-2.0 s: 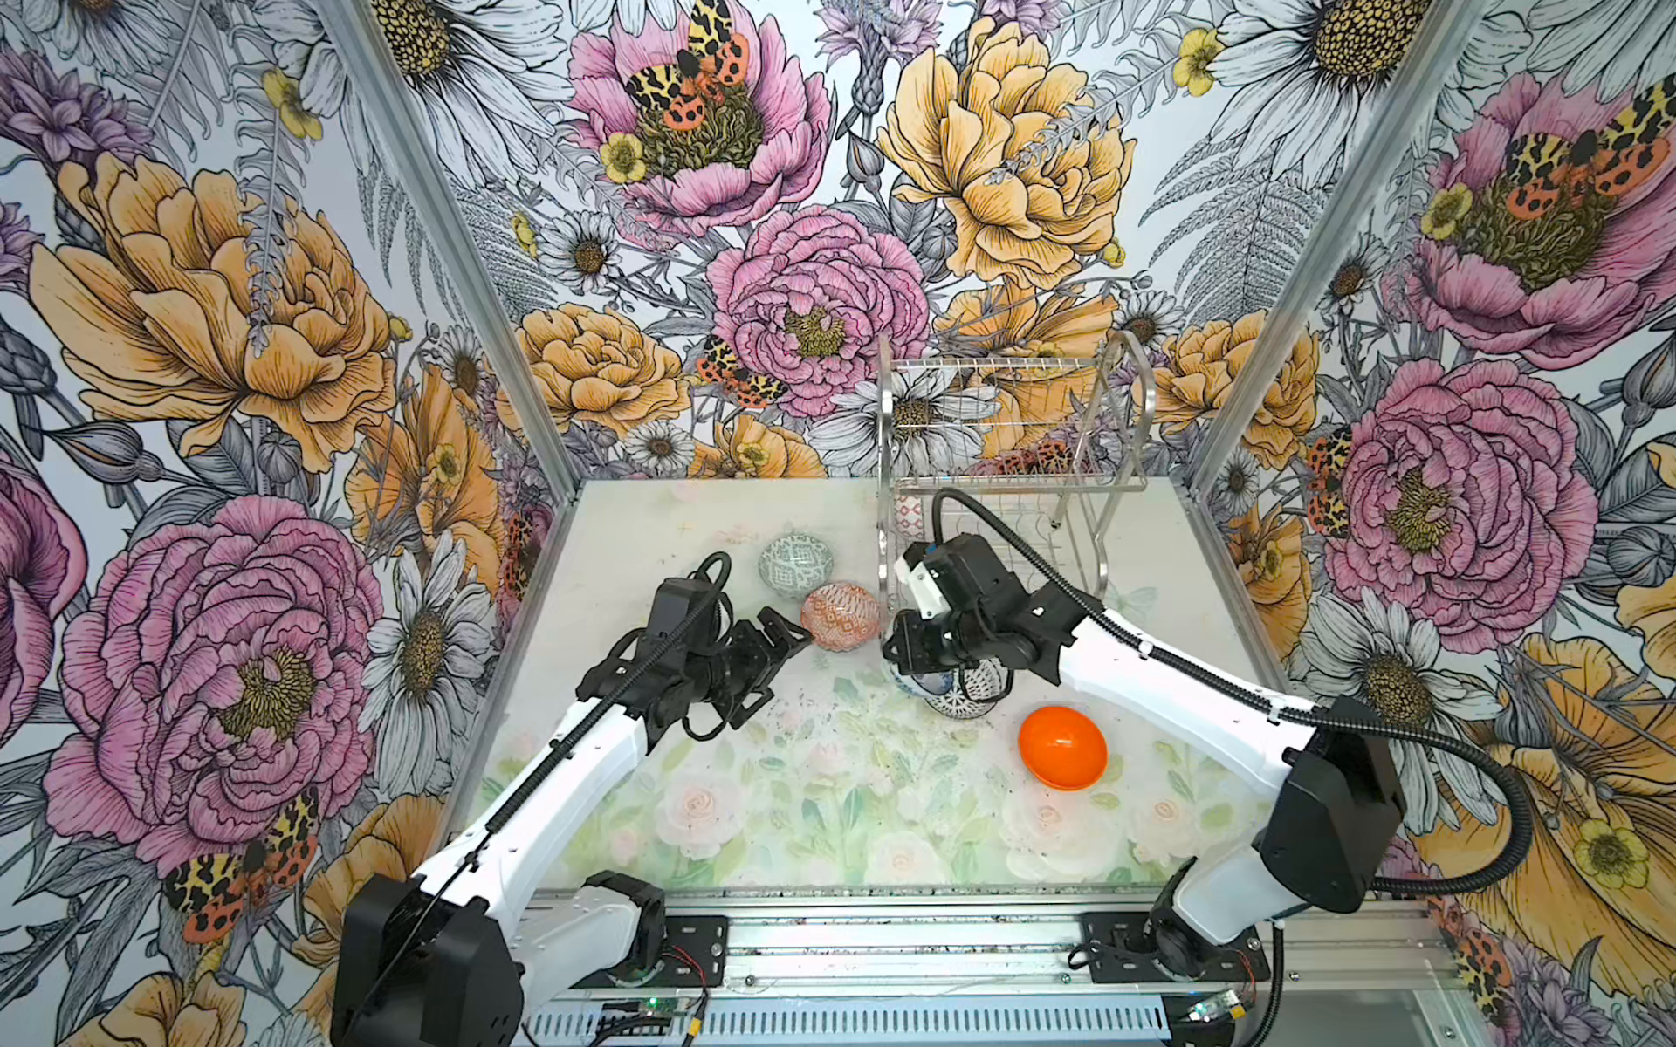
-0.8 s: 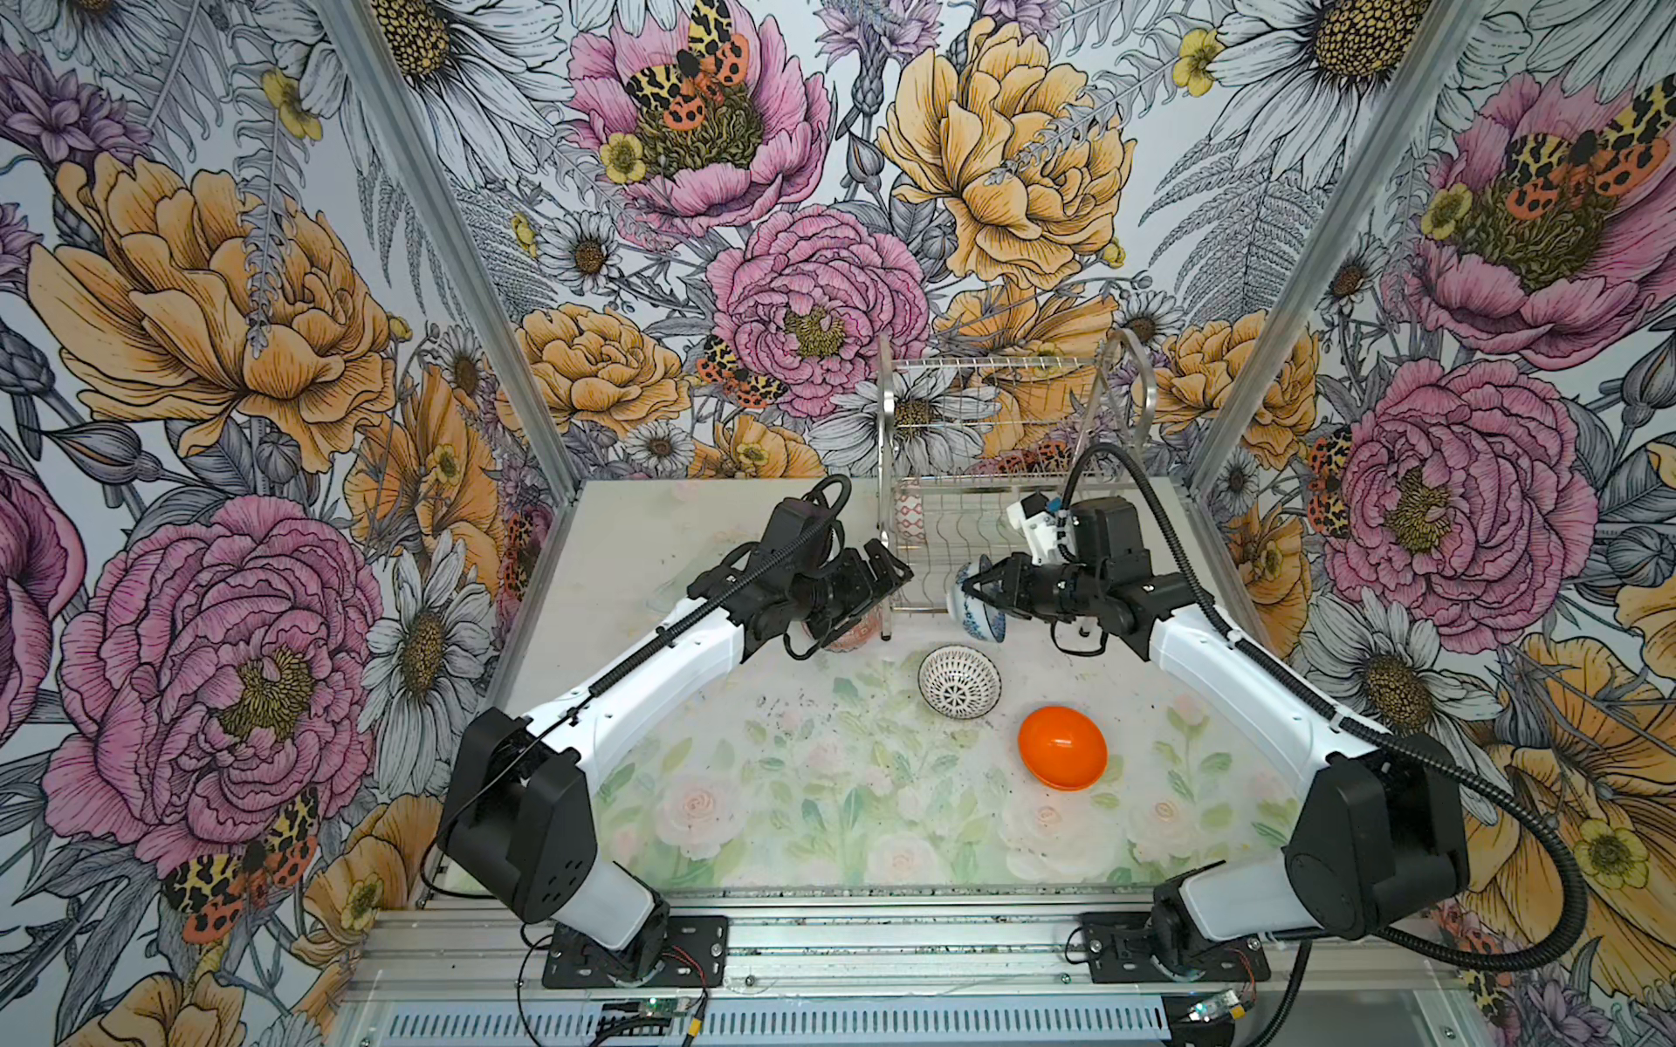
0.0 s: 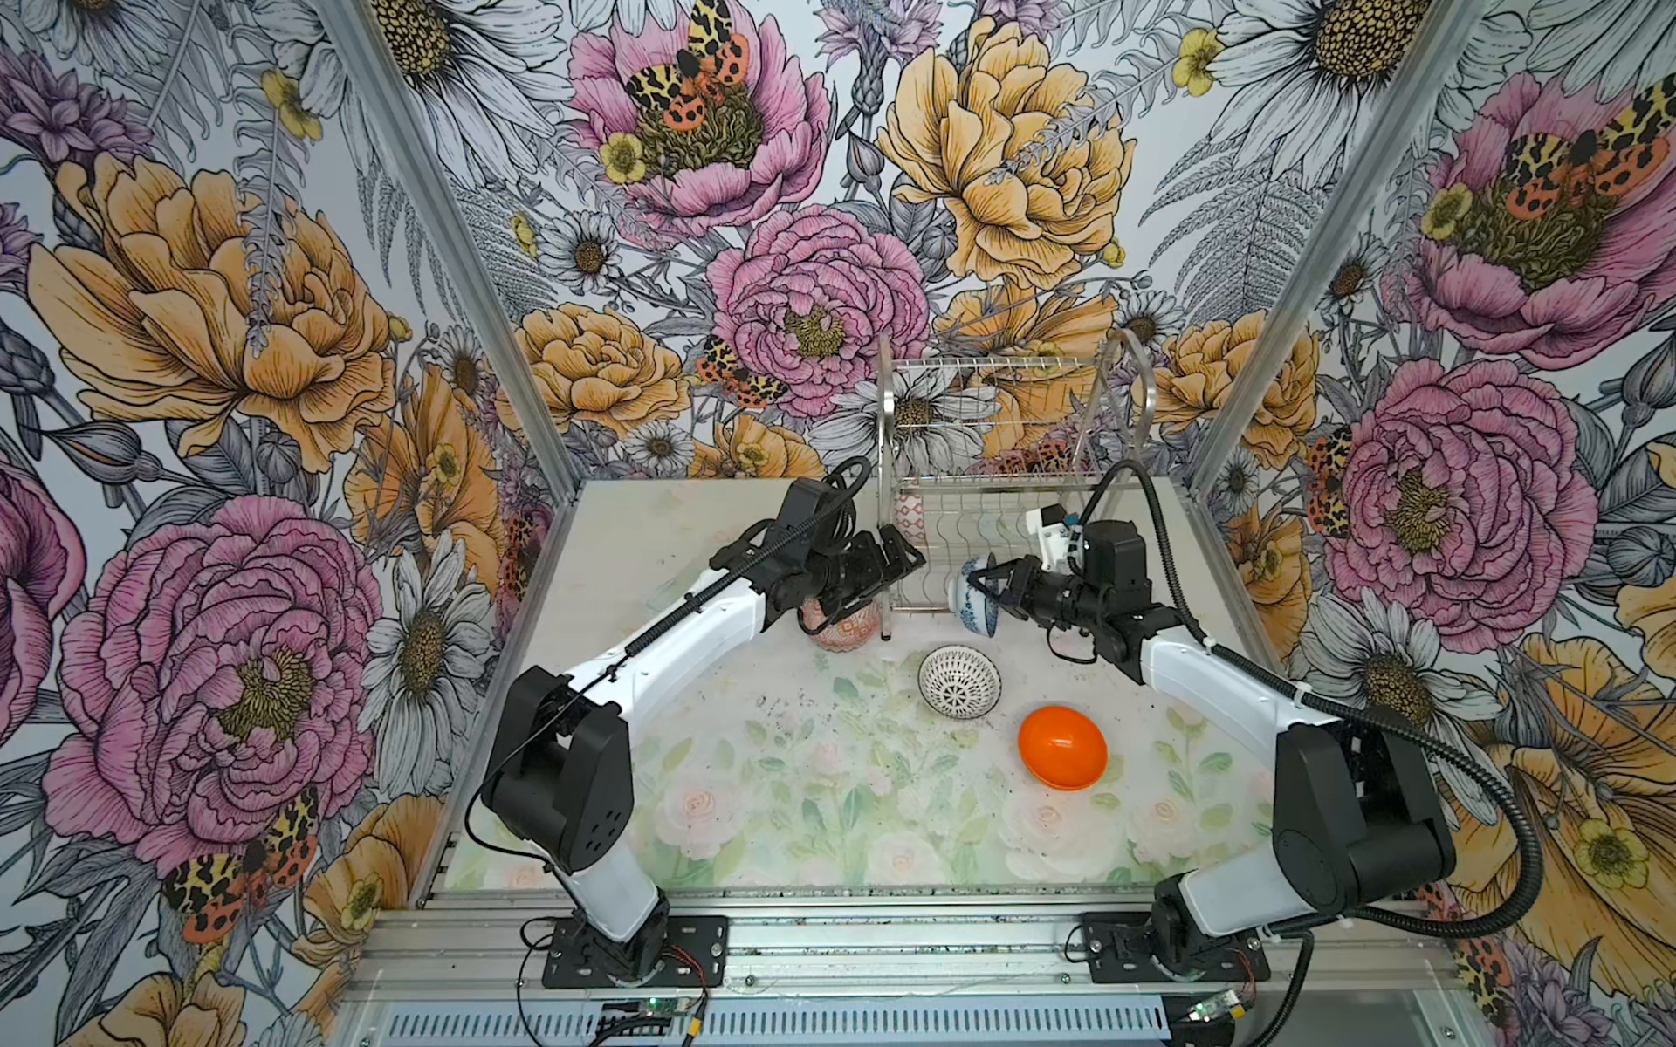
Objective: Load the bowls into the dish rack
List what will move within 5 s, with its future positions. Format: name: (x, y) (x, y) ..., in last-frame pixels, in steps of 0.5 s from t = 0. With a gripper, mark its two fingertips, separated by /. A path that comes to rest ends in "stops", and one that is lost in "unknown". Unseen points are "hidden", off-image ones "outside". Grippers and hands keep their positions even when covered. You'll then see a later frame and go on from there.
blue floral white bowl: (977, 597) (969, 580) (963, 570) (959, 567) (957, 566) (961, 569) (962, 566) (960, 549) (959, 531) stops
robot's right gripper: (971, 576)/(973, 578) (969, 552)/(970, 554) (971, 545)/(972, 547) (967, 544)/(968, 546) (968, 543)/(968, 545) (974, 544)/(974, 547) (978, 539)/(978, 541) (977, 520)/(977, 522) stops

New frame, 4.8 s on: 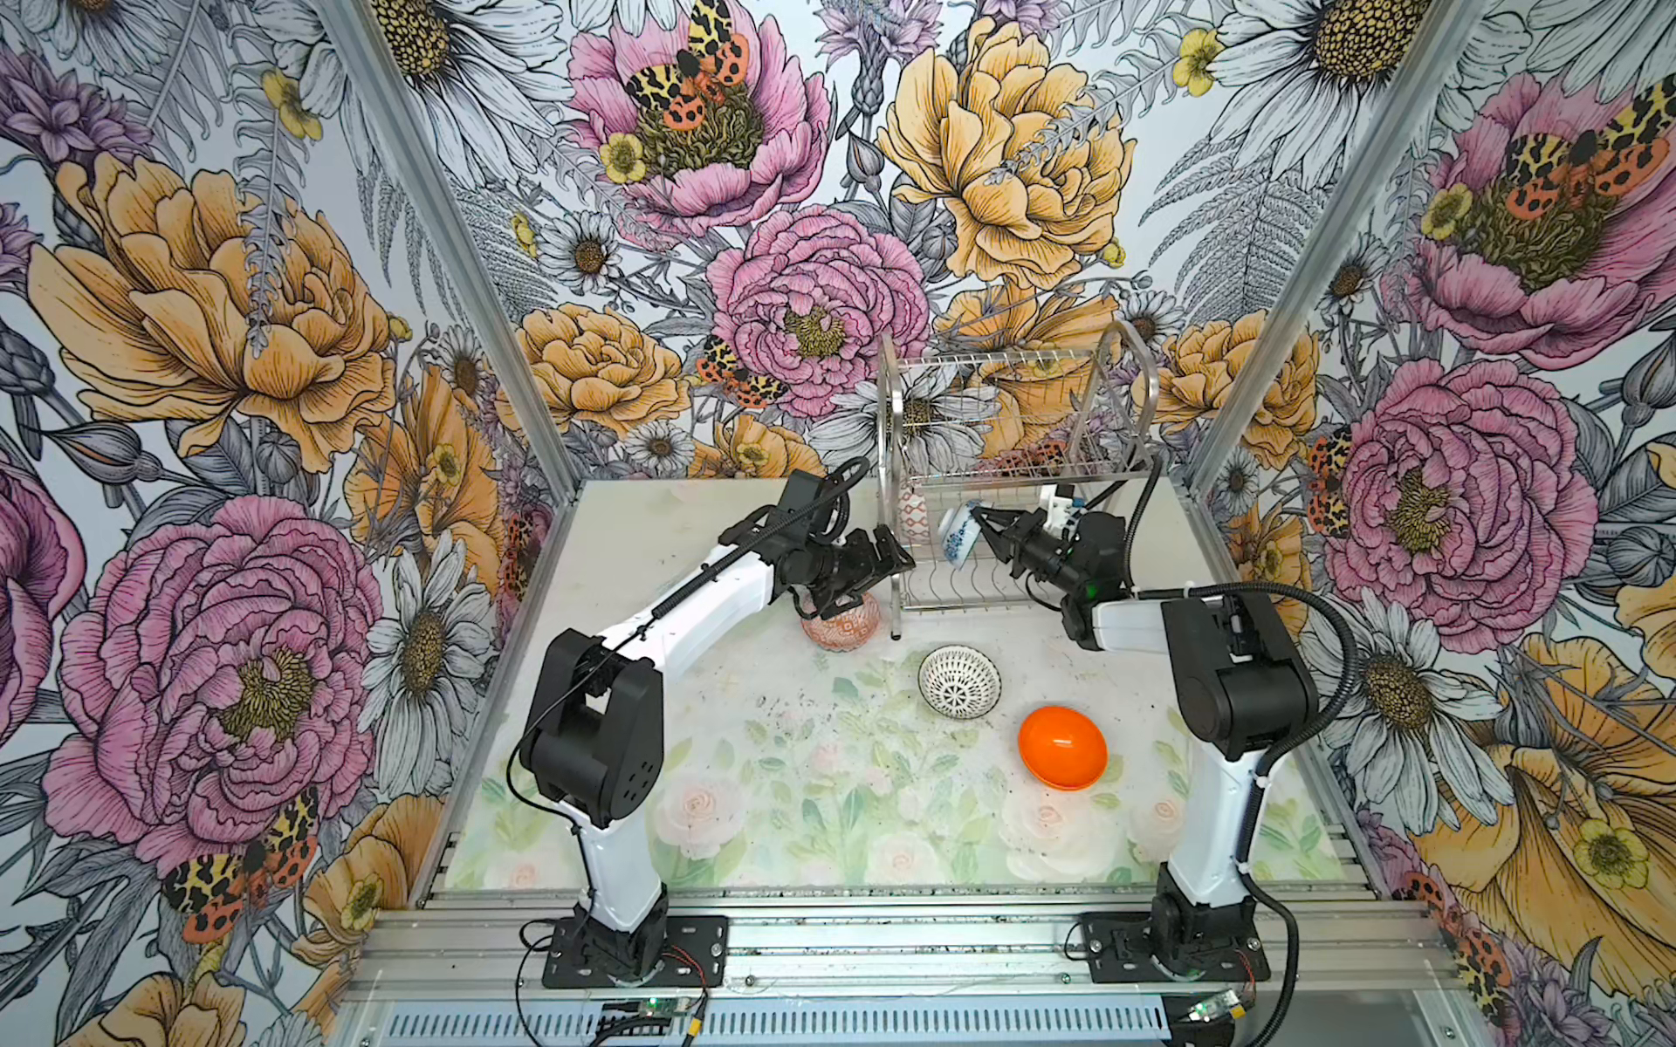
blue floral white bowl: (961, 531) (960, 526) (959, 521) (959, 518) (957, 518) (949, 517) (942, 513) stops
robot's left gripper: (865, 598)/(914, 565) (869, 593)/(913, 568) (880, 584)/(914, 567) stops
robot's right gripper: (974, 509)/(974, 512) (976, 506)/(976, 508) (976, 492)/(975, 495) (970, 487)/(970, 490) (968, 491)/(968, 494) (956, 483)/(956, 486) (949, 480)/(950, 482) (943, 477)/(943, 480) stops

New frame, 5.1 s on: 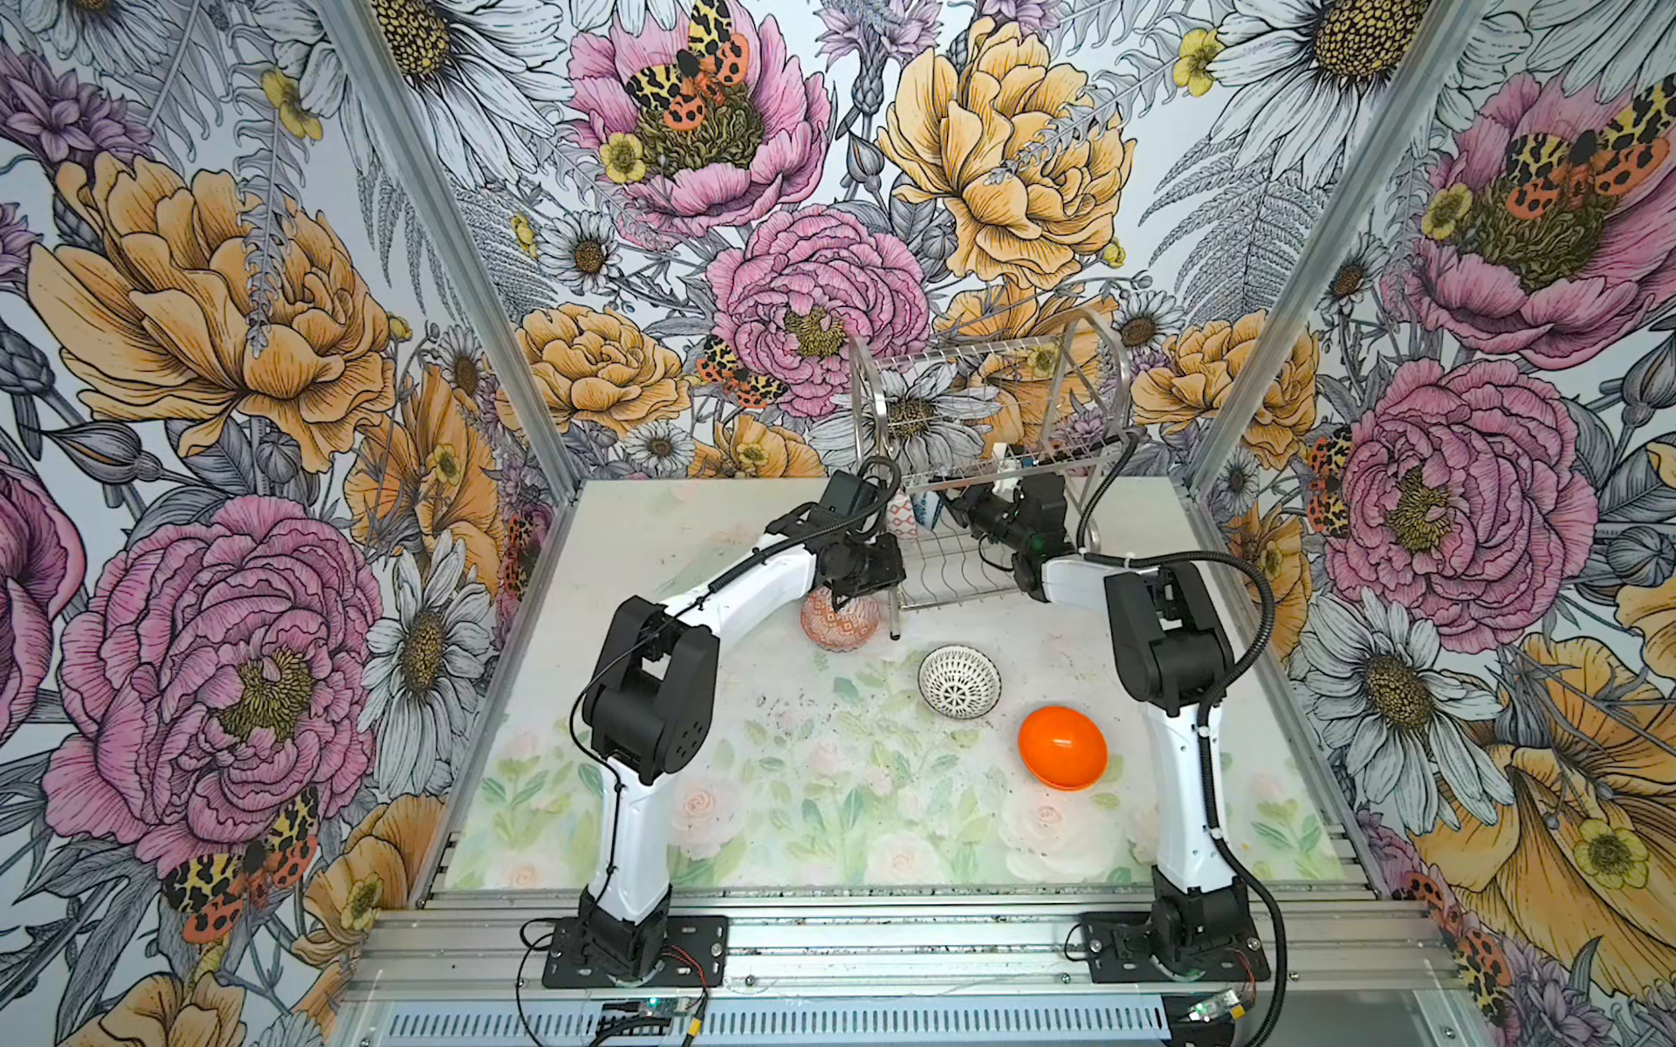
robot's right gripper: (930, 481)/(932, 484) (926, 485)/(928, 488) (926, 489)/(929, 493) (929, 494)/(932, 497) (932, 500)/(937, 503) (934, 505)/(939, 508) (935, 520)/(940, 523) (949, 538)/(954, 542) (949, 541)/(955, 545) (942, 555)/(950, 561) (931, 561)/(942, 570)

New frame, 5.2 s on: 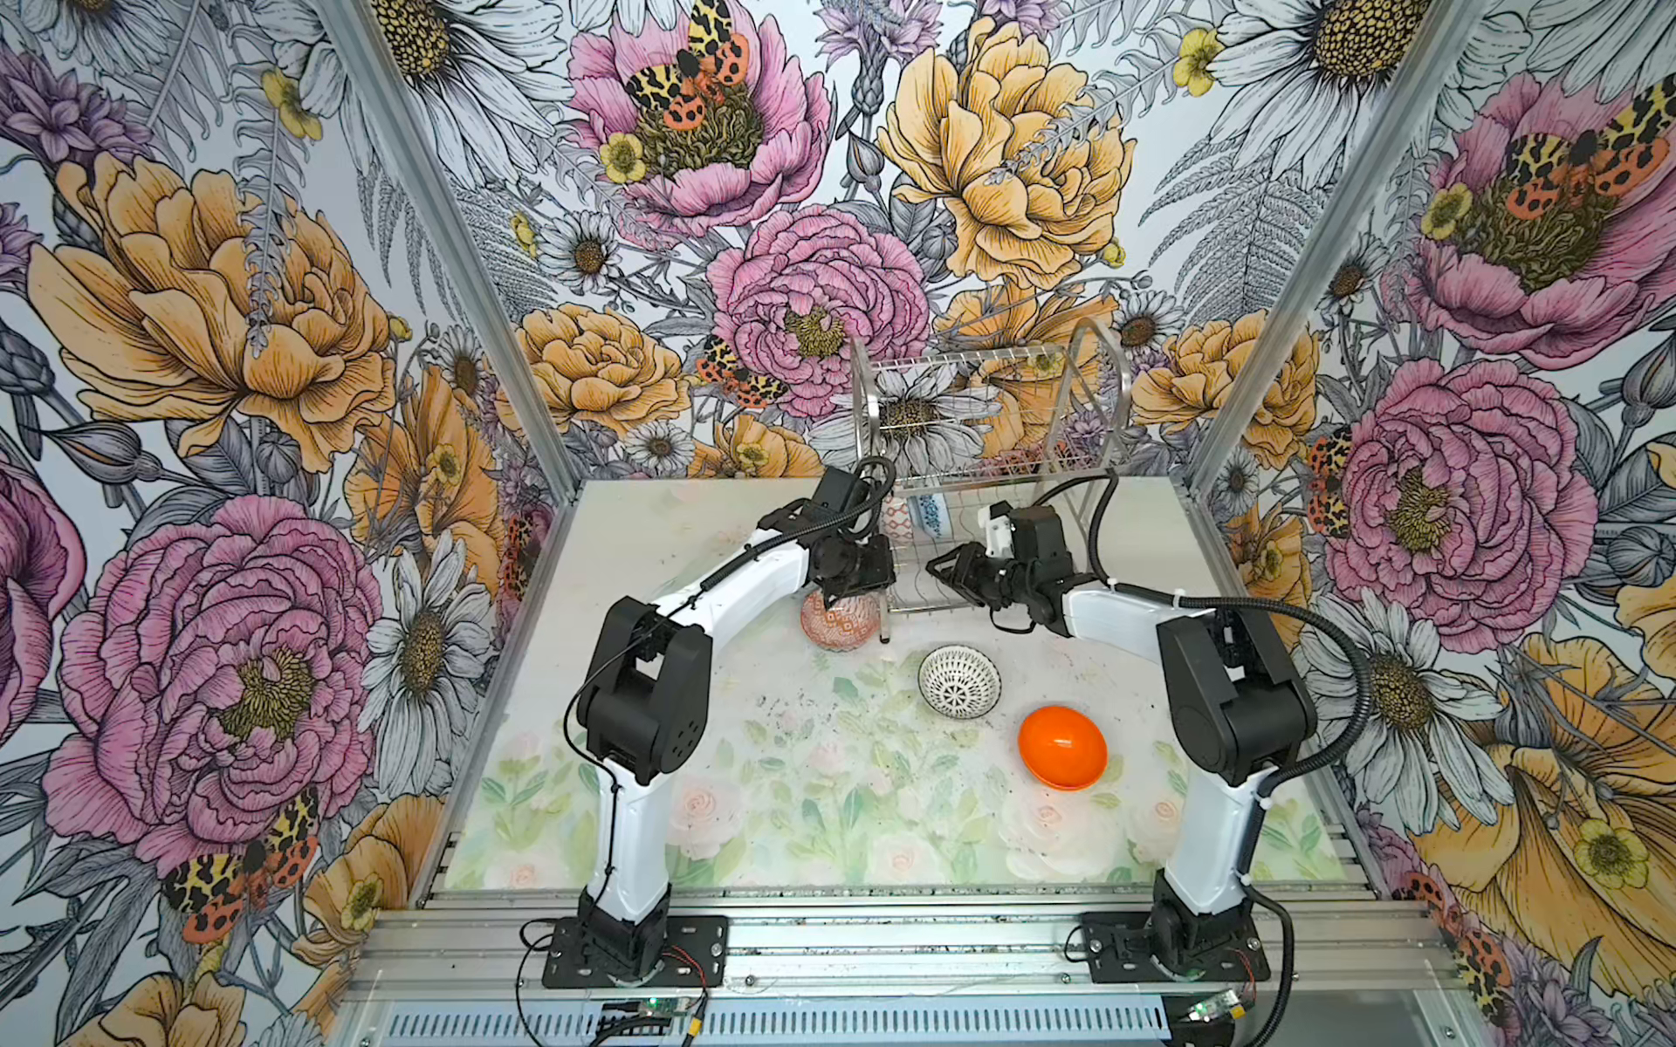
blue floral white bowl: (927, 516) (904, 506) (891, 500) (893, 500) (891, 500) (890, 500) (892, 500) (895, 501) stops
red and blue patterned bowl: (841, 615) (821, 618) (809, 621) stops
metal wire dish rack: (990, 474) (960, 466) (944, 461) (945, 461) (944, 461) (943, 461) (946, 461) (949, 464) (952, 472) stops
pink patterned white bowl: (896, 516) (873, 507) stops
robot's left gripper: (881, 581)/(891, 579) (857, 574)/(868, 571) (846, 571)/(858, 568) (840, 604)/(860, 598) (818, 615)/(863, 604) (800, 617)/(862, 600) (781, 626)/(841, 605) (755, 618)/(814, 592) (741, 625)/(798, 594) (738, 671)/(792, 636) (742, 677)/(788, 630)
robot's right gripper: (927, 565)/(939, 574) (934, 562)/(950, 575) (941, 563)/(964, 580) (987, 562)/(1018, 590) (1051, 544)/(1096, 577) (1037, 524)/(1079, 546) (1030, 533)/(1054, 545) (1034, 541)/(1049, 546) (1041, 566)/(1056, 571) (1036, 557)/(1077, 575) (1004, 587)/(1056, 602)

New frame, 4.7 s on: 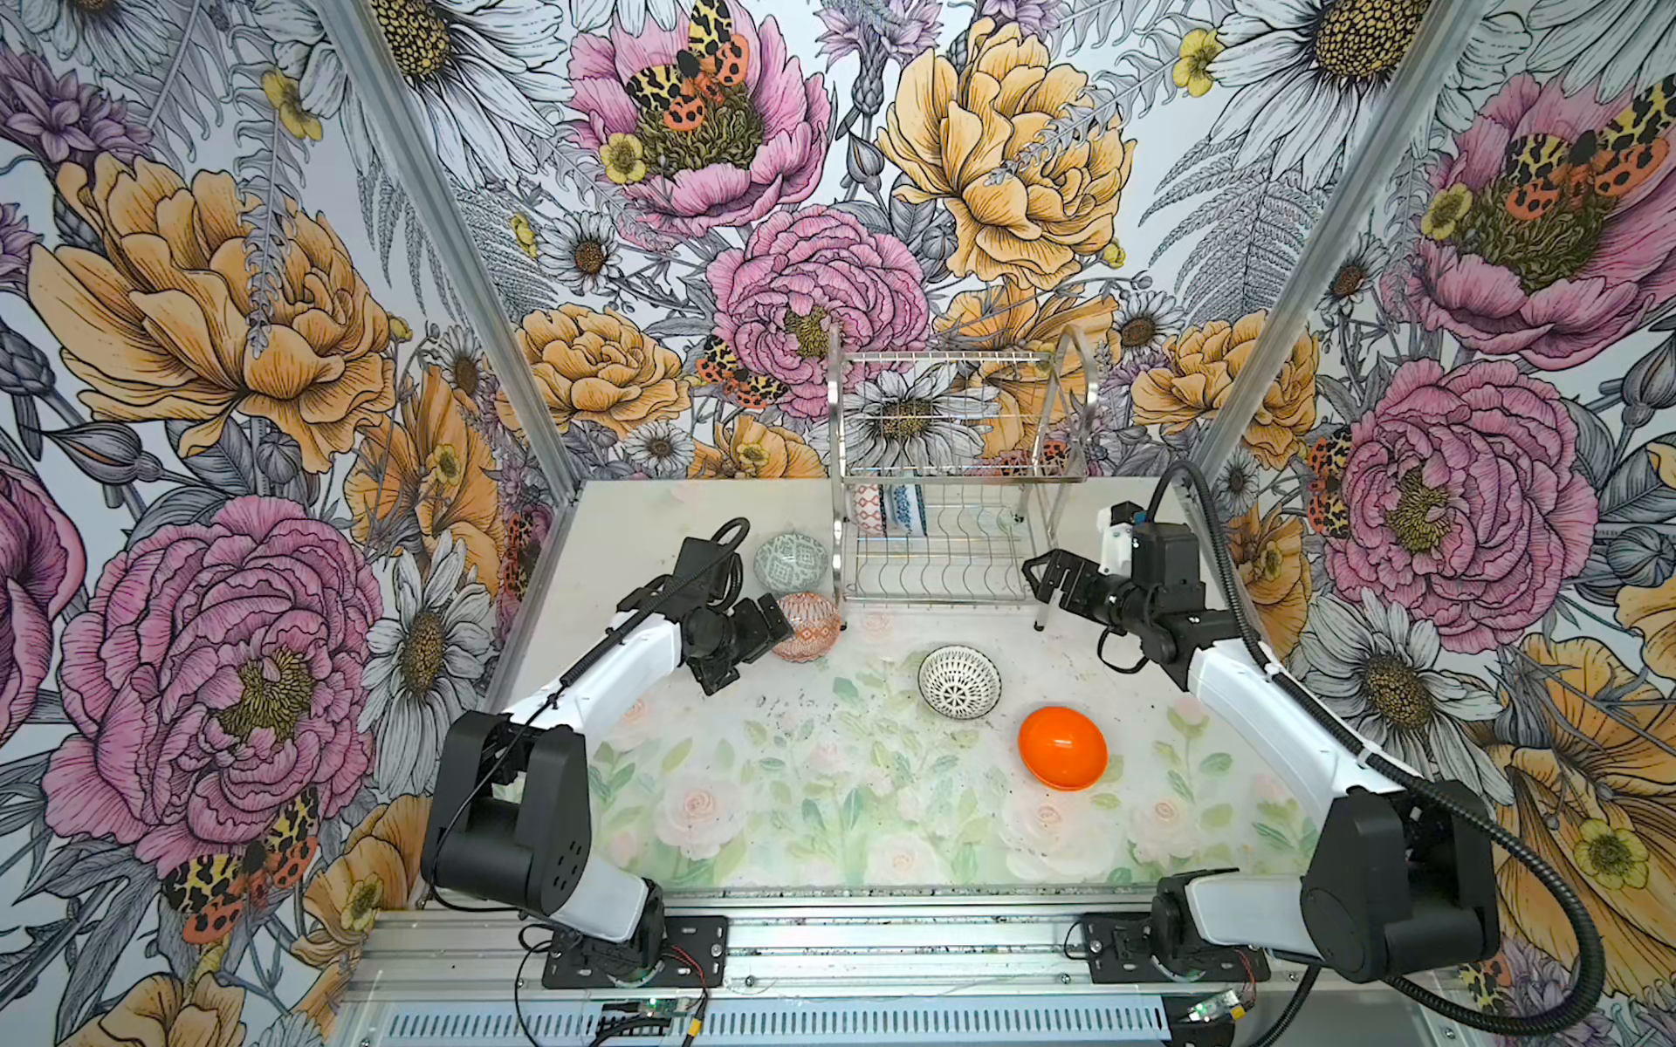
red and blue patterned bowl: (801, 626) (801, 626) (801, 626) (803, 627) (829, 647) (878, 679) (882, 671) (880, 673) hidden hidden hidden
robot's left gripper: (740, 671)/(791, 632) (740, 682)/(785, 634) (755, 661)/(788, 634) (765, 660)/(779, 650) (800, 671)/(803, 670) (843, 704)/(851, 701) (841, 691)/(861, 682) (751, 653)/(802, 610) (723, 692)/(768, 641) stops
robot's right gripper: (1024, 567)/(1075, 586) (981, 602)/(1033, 613) (929, 592)/(984, 600) (902, 601)/(959, 605) (906, 605)/(965, 609) (922, 617)/(980, 622) (927, 629)/(987, 633) (889, 656)/(946, 647) (829, 695)/(869, 676) (841, 700)/(864, 687) (846, 684)/(850, 682)

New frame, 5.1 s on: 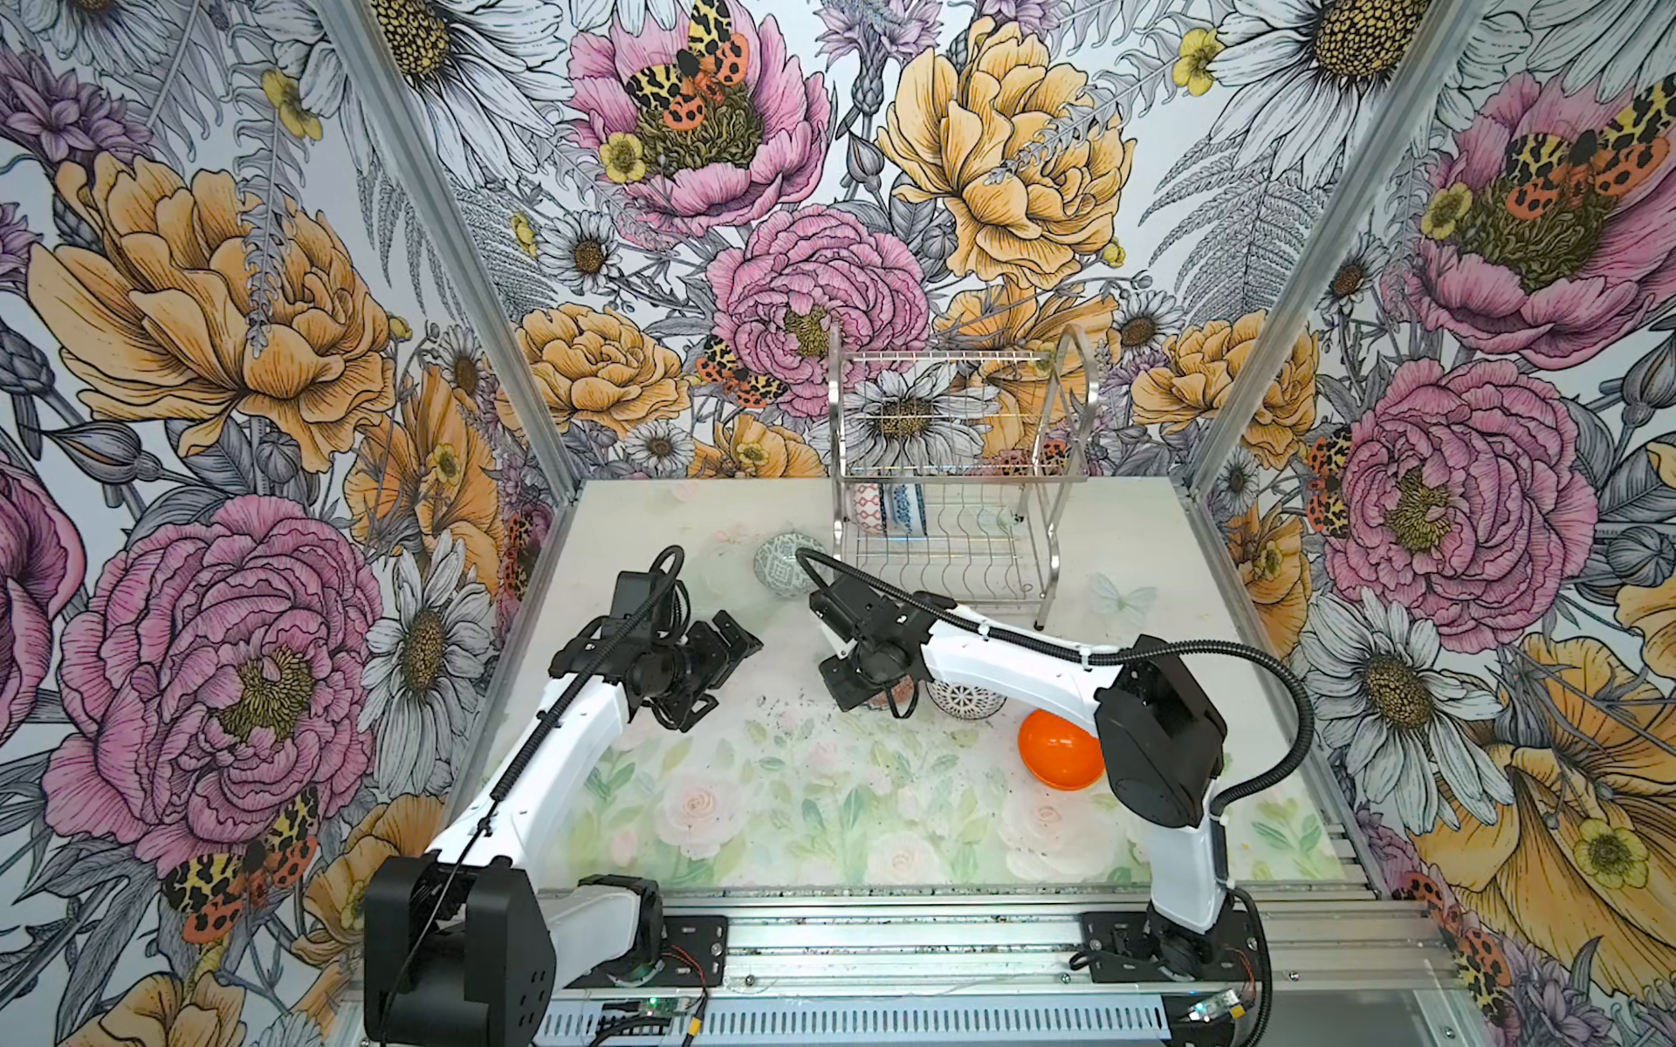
red and blue patterned bowl: hidden (888, 658) (927, 611) (944, 578) (945, 572) (946, 570) (952, 565) (956, 553) (959, 547) (952, 547) (943, 553)
robot's left gripper: (717, 699)/(759, 645) (743, 678)/(788, 629) (776, 647)/(823, 602) (791, 622)/(837, 578) (805, 612)/(852, 570) (813, 607)/(861, 567) (820, 606)/(870, 568) stops
robot's right gripper: (841, 686)/(845, 683) (861, 647)/(864, 646) (913, 599)/(916, 600) (943, 556)/(945, 558) (946, 552)/(948, 553) (946, 551)/(947, 553) (957, 540)/(958, 542) (961, 533)/(962, 535) (962, 520)/(964, 522) (957, 519)/(958, 522) (945, 532)/(946, 535)

